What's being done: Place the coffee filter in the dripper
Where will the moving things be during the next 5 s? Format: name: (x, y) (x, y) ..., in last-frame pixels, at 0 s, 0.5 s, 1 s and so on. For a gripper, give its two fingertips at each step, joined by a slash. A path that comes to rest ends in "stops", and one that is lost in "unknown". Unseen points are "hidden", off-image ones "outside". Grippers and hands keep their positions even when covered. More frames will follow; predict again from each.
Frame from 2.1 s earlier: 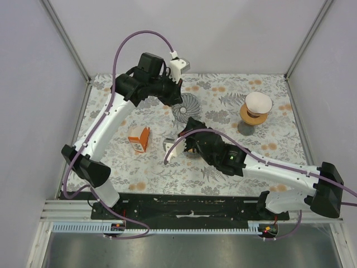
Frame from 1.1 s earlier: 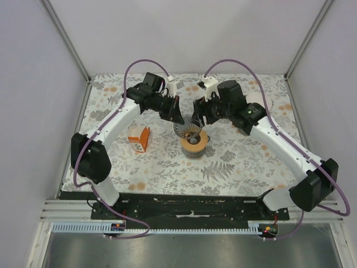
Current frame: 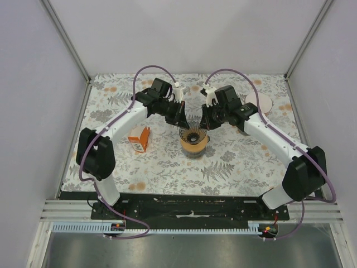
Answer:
orange coffee filter box: (139, 139) (139, 139) (139, 139) (139, 139) (139, 139) (139, 139) (139, 139) (147, 142) (152, 135) (151, 124) (153, 135)
white paper coffee filter: (138, 136) (138, 136) (138, 136) (138, 136) (138, 136) (138, 136) (138, 136) (146, 138) (152, 130) (153, 121) (157, 133)
left gripper: (189, 128)/(186, 128) (189, 129)/(186, 130) (190, 129)/(186, 130) (193, 128)/(187, 127) (189, 117)/(182, 117) (154, 115)/(146, 115) (139, 129)/(133, 128) (143, 135)/(139, 134) (145, 127)/(140, 128) (144, 120)/(138, 124) (151, 135)/(147, 138)
right gripper: (201, 126)/(205, 129) (201, 128)/(204, 131) (201, 128)/(205, 132) (201, 128)/(205, 132) (203, 129)/(207, 134) (201, 125)/(207, 131) (201, 123)/(209, 129) (202, 121)/(211, 129) (196, 120)/(205, 133) (184, 120)/(189, 134) (173, 124)/(172, 134)

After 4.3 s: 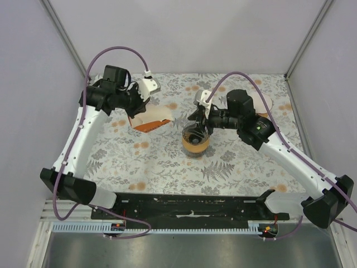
orange coffee filter box: (151, 119) (152, 136) (155, 135) (155, 134) (156, 133) (156, 133) (152, 126) (144, 132) (139, 142) stops
white paper coffee filter: (152, 116) (156, 133) (159, 133) (160, 132) (160, 131) (160, 131) (155, 123) (146, 126) (147, 128) (159, 101) (177, 116)
left gripper: (141, 114)/(134, 117) (151, 135)/(146, 138) (153, 134)/(149, 137) (154, 133)/(149, 137) (154, 133)/(150, 136) (154, 132)/(150, 136) (147, 124)/(141, 129) (141, 123)/(133, 132) (137, 130)/(129, 135) (139, 101)/(132, 106) (155, 109)/(153, 111)
right gripper: (188, 118)/(196, 135) (175, 123)/(174, 134) (169, 125)/(168, 132) (176, 123)/(175, 132) (179, 125)/(178, 133) (177, 127)/(175, 132) (168, 120)/(167, 123) (155, 119)/(154, 121) (152, 123)/(151, 126) (171, 105)/(170, 107) (191, 120)/(190, 122)

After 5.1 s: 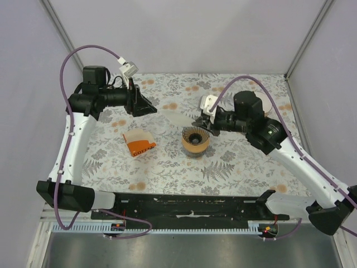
white paper coffee filter: (178, 118) (182, 139) (180, 139) (182, 132) (185, 124) (186, 104) (185, 93) (185, 95) (186, 96) (187, 98) (187, 99)
left gripper: (157, 110)/(156, 112) (165, 117)/(168, 124) (176, 121)/(177, 131) (182, 126)/(181, 131) (182, 121)/(181, 124) (176, 101)/(175, 104) (175, 94)/(174, 97) (176, 95)/(174, 98) (176, 96)/(175, 99) stops
right gripper: (194, 122)/(192, 124) (196, 130)/(197, 132) (191, 126)/(191, 128) (190, 118)/(191, 120) (193, 103)/(195, 114) (208, 81)/(200, 106) (200, 108)/(197, 120) (200, 109)/(198, 120) (200, 110)/(198, 120) stops

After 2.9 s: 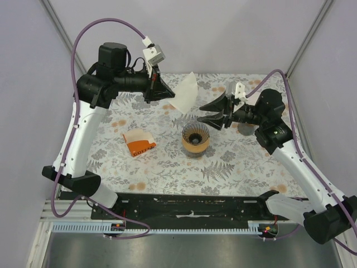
white paper coffee filter: (185, 93) (185, 95) (186, 96) (187, 97) (187, 99) (188, 100) (189, 102) (189, 103) stops
left gripper: (175, 94)/(173, 97) (176, 95)/(174, 98) (176, 96)/(175, 99) (177, 97)/(175, 99) (178, 98)/(176, 100) (178, 99)/(176, 101) (179, 100)/(177, 102) (179, 101)/(178, 103) stops
right gripper: (200, 108)/(197, 119) (200, 109)/(198, 120) (200, 110)/(198, 120) (200, 111)/(198, 121) (200, 113)/(198, 121) (201, 114)/(198, 122) (201, 115)/(198, 122) stops

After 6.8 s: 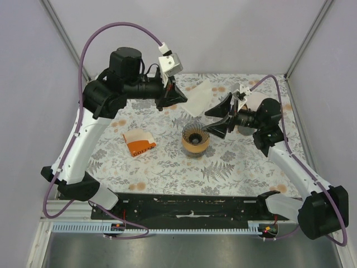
white paper coffee filter: (197, 98) (200, 94) (202, 90) (201, 89) (199, 88) (198, 87) (197, 86) (195, 85) (194, 84) (192, 83) (191, 81)
left gripper: (187, 99)/(186, 102) (188, 95)/(189, 101) (188, 91)/(192, 100) (188, 90)/(191, 99) (187, 89)/(190, 98) (186, 88)/(189, 97) (186, 87)/(188, 96) (185, 87)/(187, 94) (184, 86)/(186, 93) (184, 85)/(185, 92) (183, 84)/(184, 91)
right gripper: (205, 113)/(202, 128) (202, 109)/(201, 118) (200, 105)/(199, 108) (200, 104)/(199, 107) (201, 102)/(199, 106) (201, 100)/(199, 104) (201, 98)/(198, 103) (202, 97)/(198, 102) (202, 95)/(198, 101) (203, 93)/(198, 99) (203, 92)/(198, 98)

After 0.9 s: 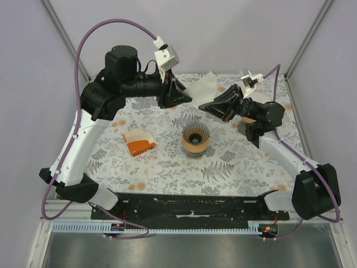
white paper coffee filter: (202, 90) (201, 89) (200, 88) (198, 87) (197, 86) (195, 85) (194, 84) (192, 83) (191, 82) (190, 81) (188, 80)
left gripper: (189, 91)/(192, 100) (188, 90)/(191, 99) (187, 89)/(190, 98) (186, 88)/(189, 97) (186, 88)/(188, 96) (185, 87)/(187, 95) (184, 86)/(186, 93) (184, 85)/(185, 92) (183, 84)/(184, 91) (182, 83)/(183, 90) (182, 82)/(182, 89)
right gripper: (200, 106)/(199, 108) (200, 104)/(199, 107) (201, 102)/(199, 106) (201, 100)/(199, 105) (201, 99)/(198, 103) (202, 97)/(198, 102) (202, 95)/(198, 101) (203, 93)/(198, 99) (203, 92)/(198, 98) (203, 90)/(197, 97) (204, 88)/(197, 96)

